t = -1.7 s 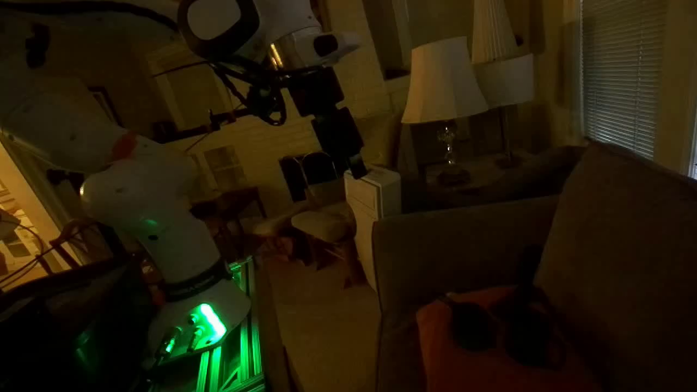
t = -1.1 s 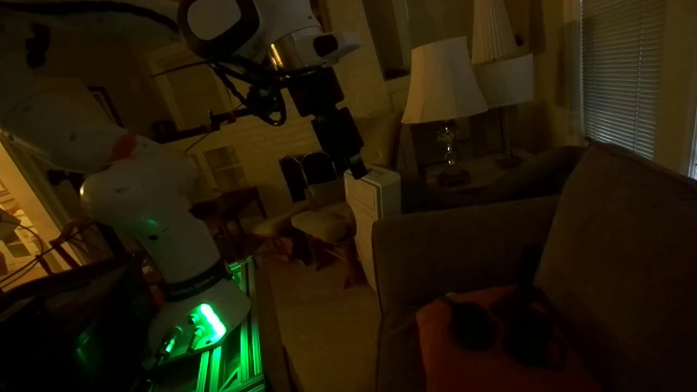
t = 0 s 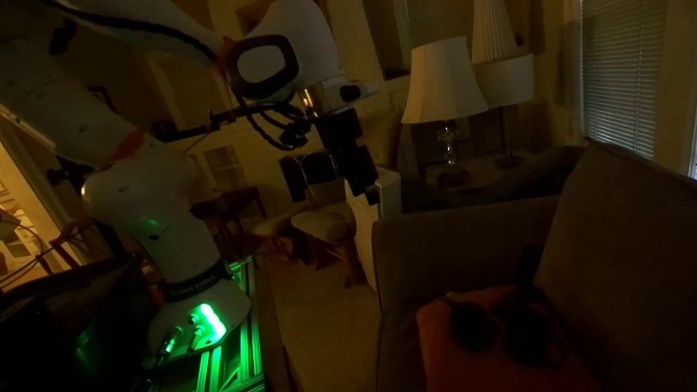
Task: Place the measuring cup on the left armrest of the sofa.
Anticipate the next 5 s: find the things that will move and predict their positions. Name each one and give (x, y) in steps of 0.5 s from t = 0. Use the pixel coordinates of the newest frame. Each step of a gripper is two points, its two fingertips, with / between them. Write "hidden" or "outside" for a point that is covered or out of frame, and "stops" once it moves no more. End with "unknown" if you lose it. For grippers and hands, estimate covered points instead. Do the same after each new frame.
gripper: (375, 203)/(360, 196) (384, 224)/(372, 218) (381, 250)/(372, 245) (383, 261)/(374, 256) (383, 261)/(375, 256) (384, 262)/(377, 256) (410, 264)/(403, 252) (431, 286)/(427, 270) (437, 301)/(435, 282) (443, 301)/(442, 282) (456, 306)/(454, 287)

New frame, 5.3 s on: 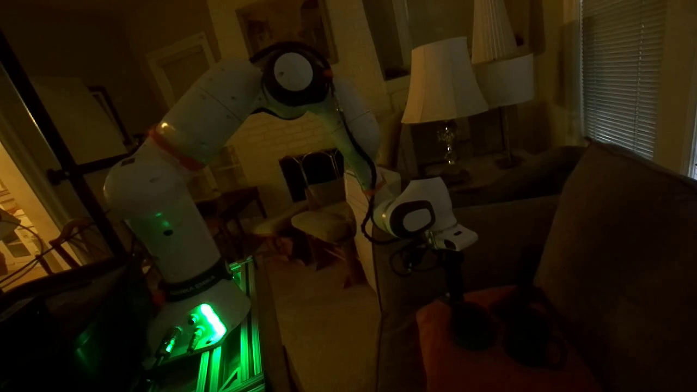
black measuring cup: (467, 317) (467, 317) (470, 317) (485, 299) (471, 229) (445, 190) (438, 198) (435, 198) (426, 201) (423, 204) (424, 209)
gripper: (462, 309)/(460, 291) (467, 317)/(465, 301) (473, 314)/(472, 310) (483, 298)/(483, 297) (470, 229)/(470, 229) (441, 185)/(441, 184) (428, 198)/(427, 198) (429, 198)/(428, 198) (416, 202)/(415, 202) (419, 206)/(418, 206) (418, 210)/(417, 210)

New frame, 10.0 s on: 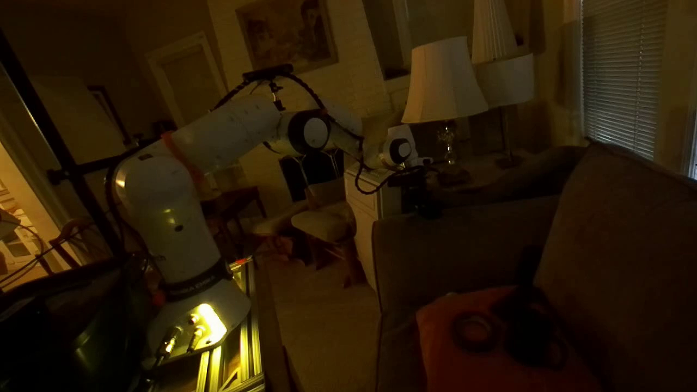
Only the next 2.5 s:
gripper: (424, 212)/(423, 212) (424, 212)/(423, 212) (424, 212)/(423, 213) (426, 214)/(418, 214) (432, 208)/(413, 211) (439, 180)/(419, 185)

